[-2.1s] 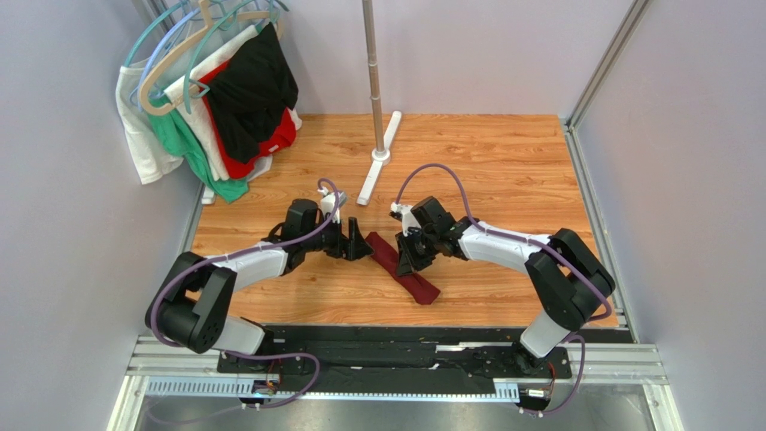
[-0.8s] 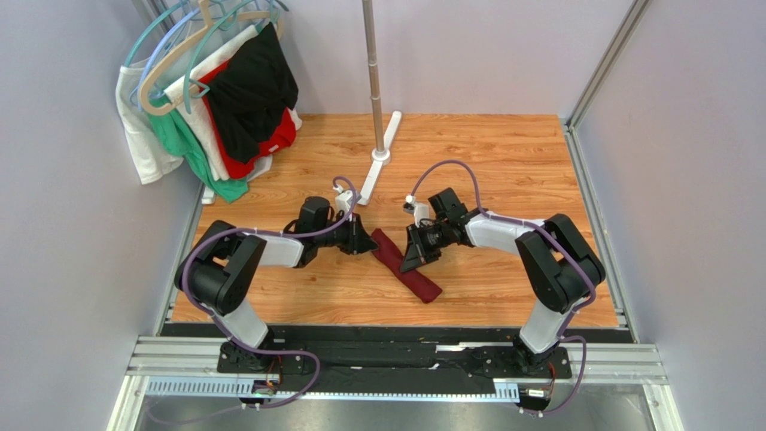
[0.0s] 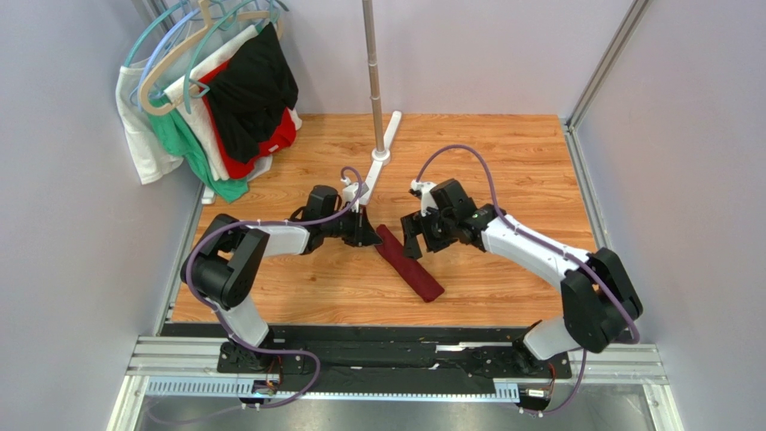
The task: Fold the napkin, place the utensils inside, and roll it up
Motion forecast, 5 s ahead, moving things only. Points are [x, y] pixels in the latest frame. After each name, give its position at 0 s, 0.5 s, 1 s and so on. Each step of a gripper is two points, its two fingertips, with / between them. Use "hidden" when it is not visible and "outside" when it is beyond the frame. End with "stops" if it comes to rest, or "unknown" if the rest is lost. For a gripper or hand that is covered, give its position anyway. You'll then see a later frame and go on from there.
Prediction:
dark red rolled napkin: [409, 263] [410, 262] [410, 262] [411, 261] [414, 259] [417, 258] [419, 256] [419, 256] [422, 256] [426, 256] [428, 256]
robot's left gripper: [382, 241]/[382, 241] [383, 239]/[383, 239] [384, 240]/[384, 240] [380, 239]/[388, 240] [367, 229]/[382, 231] [375, 233]/[388, 236] [380, 232]/[393, 235] [387, 226]/[397, 228] [398, 226]/[401, 227] [403, 226]/[403, 226] [405, 227]/[405, 227]
robot's right gripper: [404, 255]/[427, 244] [387, 275]/[408, 253] [395, 275]/[410, 257] [403, 268]/[409, 262] [406, 262]/[411, 259] [408, 259]/[413, 258] [408, 257]/[413, 256] [409, 257]/[414, 256] [411, 256]/[417, 255] [419, 251]/[439, 248] [406, 258]/[431, 243]

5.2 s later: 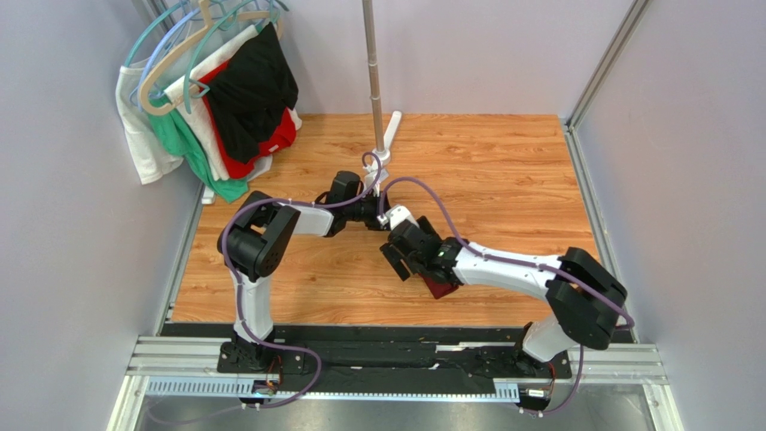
dark red rolled napkin: [429, 256] [429, 256] [429, 256] [435, 254] [440, 252] [444, 247] [457, 239] [473, 231] [478, 228] stops
robot's left gripper: [405, 227]/[405, 227] [404, 229]/[404, 229] [405, 229]/[405, 229] [396, 220]/[407, 220] [387, 211]/[397, 212] [380, 213]/[391, 215] [378, 214]/[389, 216] stops
robot's right gripper: [404, 263]/[427, 245] [409, 268]/[427, 249] [416, 261]/[426, 251] [424, 256]/[434, 251] [429, 251]/[438, 248] [431, 246]/[439, 245] [447, 235]/[455, 235] [464, 226]/[472, 228] [474, 220]/[482, 222] [476, 222]/[485, 224] [465, 224]/[487, 227]

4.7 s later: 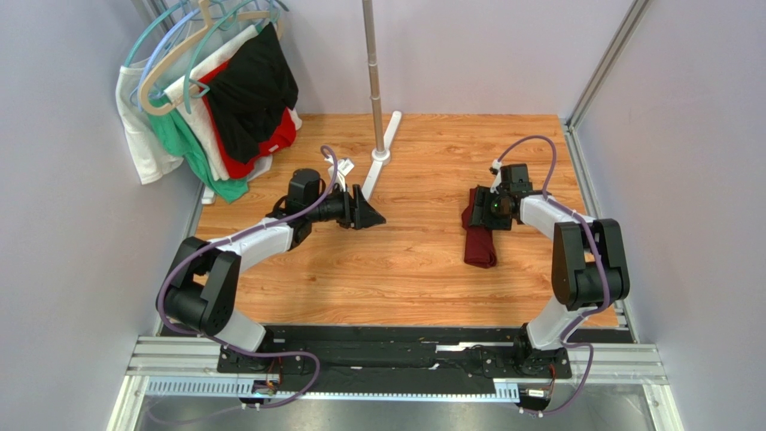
robot's left gripper: [374, 217]/[385, 219] [374, 219]/[385, 221] [371, 213]/[383, 216] [368, 216]/[381, 219] [388, 216]/[401, 220] [446, 218]/[459, 226] [456, 213]/[470, 221] [463, 215]/[474, 221] [470, 223]/[472, 224] [462, 224]/[462, 224] [456, 222]/[456, 222]
robot's right gripper: [469, 224]/[486, 226] [466, 224]/[493, 228] [471, 213]/[500, 217] [464, 221]/[482, 222] [454, 218]/[478, 221] [486, 214]/[510, 226] [484, 218]/[507, 230] [483, 219]/[504, 232] stops

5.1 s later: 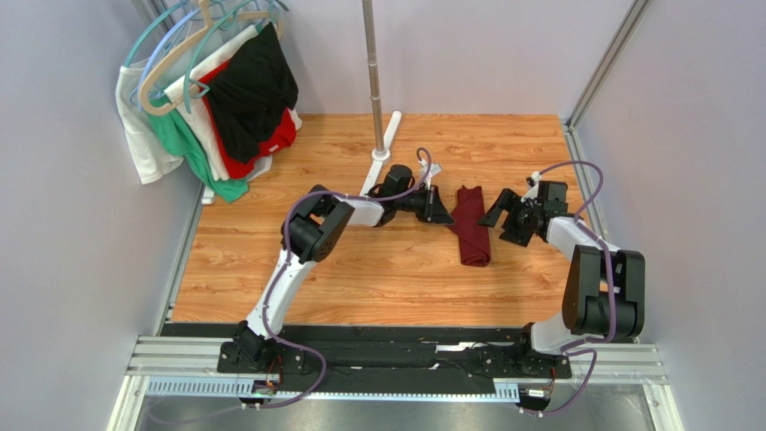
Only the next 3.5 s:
robot's left gripper: [454, 221]/[454, 221] [448, 222]/[448, 222] [446, 222]/[446, 222] [445, 221]/[445, 221] [459, 223]/[459, 223] [454, 226]/[460, 228] [425, 207]/[444, 213] [310, 184]/[338, 189]
robot's right gripper: [479, 222]/[499, 234] [458, 224]/[478, 234] [446, 223]/[465, 227] [456, 225]/[457, 226] [465, 228]/[468, 229] [464, 231]/[487, 239] [473, 220]/[501, 229] [488, 215]/[519, 221]

